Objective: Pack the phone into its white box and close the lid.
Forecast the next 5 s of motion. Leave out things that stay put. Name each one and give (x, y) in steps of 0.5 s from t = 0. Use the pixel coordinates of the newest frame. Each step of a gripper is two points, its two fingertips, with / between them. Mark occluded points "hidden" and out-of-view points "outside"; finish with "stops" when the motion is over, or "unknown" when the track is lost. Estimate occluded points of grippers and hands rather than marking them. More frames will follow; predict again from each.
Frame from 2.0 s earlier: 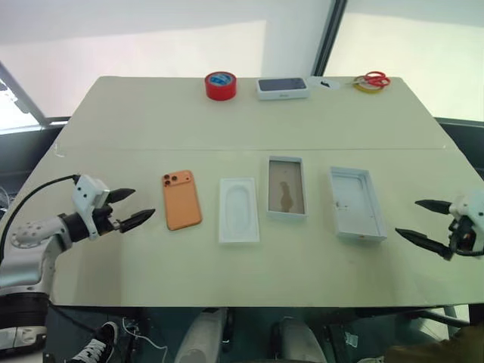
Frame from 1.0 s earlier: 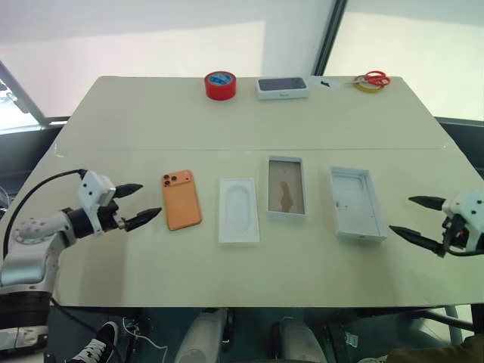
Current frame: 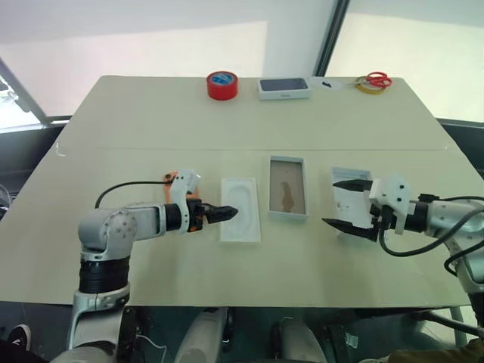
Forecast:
white insert tray: (239, 210) (247, 211) (245, 206) (233, 190) (232, 168) (247, 171) (264, 185) (272, 197) (273, 205) stops
white box base with brown interior: (287, 188) (287, 188) (287, 188) (287, 188) (281, 197) (276, 205) (275, 206) stops
left gripper: (238, 210)/(233, 215) (245, 209)/(240, 212) (233, 206)/(230, 209) (222, 191)/(220, 193) (219, 171)/(217, 173) (232, 174)/(230, 176) (248, 186)/(246, 188) (257, 196)/(255, 198) (254, 189)/(250, 197) (211, 172)/(227, 187) (195, 185)/(210, 207)
right gripper: (332, 185)/(321, 219) (333, 183)/(321, 217) (314, 190)/(306, 223) (289, 203)/(287, 226) (278, 223)/(276, 232) (271, 224)/(271, 244) (313, 201)/(309, 228) (323, 196)/(316, 223) (314, 195)/(307, 218) (278, 200)/(277, 204) (268, 209)/(268, 212)

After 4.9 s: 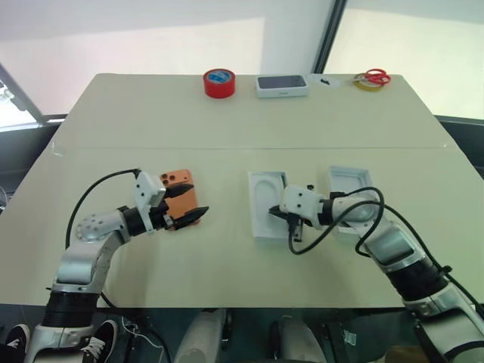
orange phone: (181, 200) (181, 200) (173, 202) (169, 203) (172, 201) (179, 198) (187, 195) (190, 193) (190, 190) (190, 188) (196, 186)
white box base with brown interior: (271, 206) (271, 206) (265, 206) stops
white box lid with orange phone picture: (358, 204) (358, 204) (348, 201) (343, 199) (344, 199) (346, 200) (348, 202) (348, 201) (346, 200) stops
left gripper: (194, 185)/(209, 207) (196, 183)/(211, 204) (178, 188)/(178, 197) (164, 195)/(156, 200) (168, 196)/(159, 203) (181, 197)/(172, 202) (194, 197)/(185, 202) (198, 197)/(191, 202) (197, 198)/(191, 203) (196, 198)/(191, 203) (203, 196)/(198, 202)
right gripper: (268, 209)/(268, 212) (268, 209)/(268, 211) (235, 180)/(235, 183) (213, 187)/(213, 190) (207, 203)/(207, 206) (207, 203)/(207, 206) (207, 204)/(207, 207) (214, 205)/(214, 212) (231, 207)/(232, 224) (248, 210)/(250, 237) (260, 222)/(262, 247)

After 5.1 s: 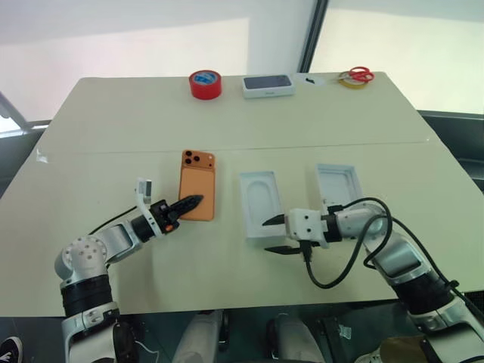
orange phone: (197, 185) (200, 185) (203, 184) (206, 178) (206, 176) (216, 178) (228, 181) (239, 194) (241, 198) (245, 198) (251, 199)
white insert tray: (262, 204) (262, 204) (261, 203) (258, 200) (253, 197) (242, 196) (239, 199) (241, 199) hidden hidden hidden
white box base with brown interior: (262, 206) (262, 206) (261, 204) (258, 201) (253, 199) (243, 198) (240, 201) (242, 201) (242, 201) (246, 201) (252, 202)
left gripper: (204, 196)/(200, 201) (207, 196)/(203, 201) (209, 194)/(205, 200) (213, 189)/(208, 194) (214, 187)/(209, 192) (224, 188)/(219, 194) (234, 191)/(230, 197) (241, 192)/(234, 199) (225, 197)/(219, 202) (217, 191)/(213, 195) (231, 200)/(229, 202)
right gripper: (262, 225)/(264, 249) (263, 227)/(264, 244) (257, 232)/(257, 238) (251, 230)/(251, 235) (247, 228)/(247, 233) (255, 208)/(252, 221) (275, 185)/(269, 209) (274, 180)/(268, 205) (271, 183)/(267, 202) (271, 191)/(270, 194) (271, 197)/(271, 199)

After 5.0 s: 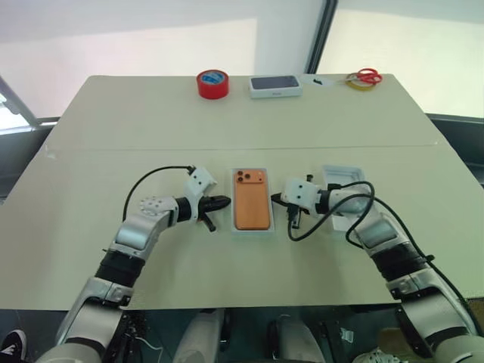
orange phone: (251, 199) (289, 206) (307, 211) (309, 212) (309, 212) (309, 212) (304, 210) stops
white box base with brown interior: (252, 202) (290, 209) (308, 213) (310, 214) (310, 214) (310, 214) (305, 213) stops
white box lid with orange phone picture: (350, 201) (360, 204) (361, 203) (361, 202) (365, 201) (364, 200) (358, 197) (354, 196) (351, 188) (346, 179) (293, 129)
left gripper: (231, 200)/(229, 202) (268, 207)/(266, 209) (284, 212)/(282, 214) (285, 211)/(283, 214) (243, 184)/(252, 202) (210, 191)/(216, 224) (209, 201)/(209, 240) (213, 199)/(214, 239) (214, 197)/(217, 237) (216, 194)/(219, 234) (217, 203)/(216, 206)
right gripper: (271, 197)/(271, 199) (309, 204)/(309, 207) (325, 208)/(325, 211) (329, 209)/(329, 212) (351, 179)/(336, 199) (351, 204)/(332, 215) (338, 207)/(334, 210) (333, 216)/(328, 219) (334, 207)/(330, 209) (335, 196)/(333, 198) (281, 148)/(280, 150)

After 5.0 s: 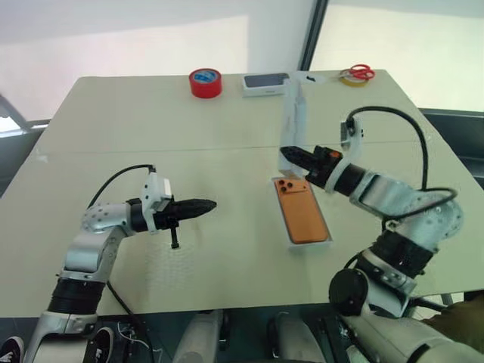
white box base with brown interior: (302, 212) (302, 212) (302, 212) (303, 212) (306, 212) (309, 213) (312, 214) (313, 214) hidden hidden hidden
white box lid with orange phone picture: (293, 129) (253, 206) (259, 204) (271, 205) (292, 212) (301, 215) (306, 214) (312, 211) (316, 211) stops
left gripper: (217, 203)/(216, 206) (231, 201)/(231, 203) (250, 211)/(248, 214) (264, 214)/(262, 216) (276, 212)/(274, 215) (272, 217)/(270, 219) (277, 221)/(275, 223) (288, 214)/(286, 216) (292, 205)/(290, 207) (293, 194)/(291, 196) (297, 178)/(296, 182)
right gripper: (281, 148)/(280, 150) (257, 233)/(256, 235) (261, 225)/(259, 228) (279, 213)/(275, 217) (320, 198)/(309, 206) (333, 188)/(327, 193) (328, 198)/(327, 200) (332, 197)/(330, 200) (335, 192)/(333, 194) (335, 188)/(334, 191) (336, 179)/(334, 183)

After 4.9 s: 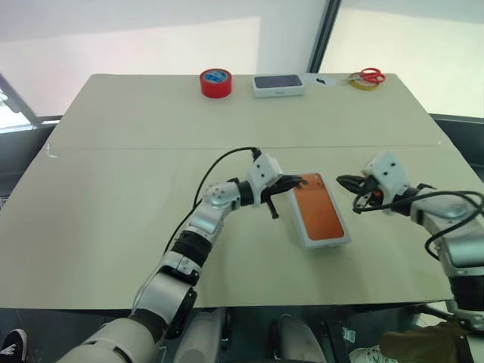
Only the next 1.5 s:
left gripper: (304, 178)/(302, 181) (267, 177)/(272, 188) (229, 175)/(241, 195) (200, 177)/(215, 201)
right gripper: (337, 178)/(336, 180) (333, 182)/(327, 195) (328, 187)/(319, 210) (334, 192)/(323, 219)

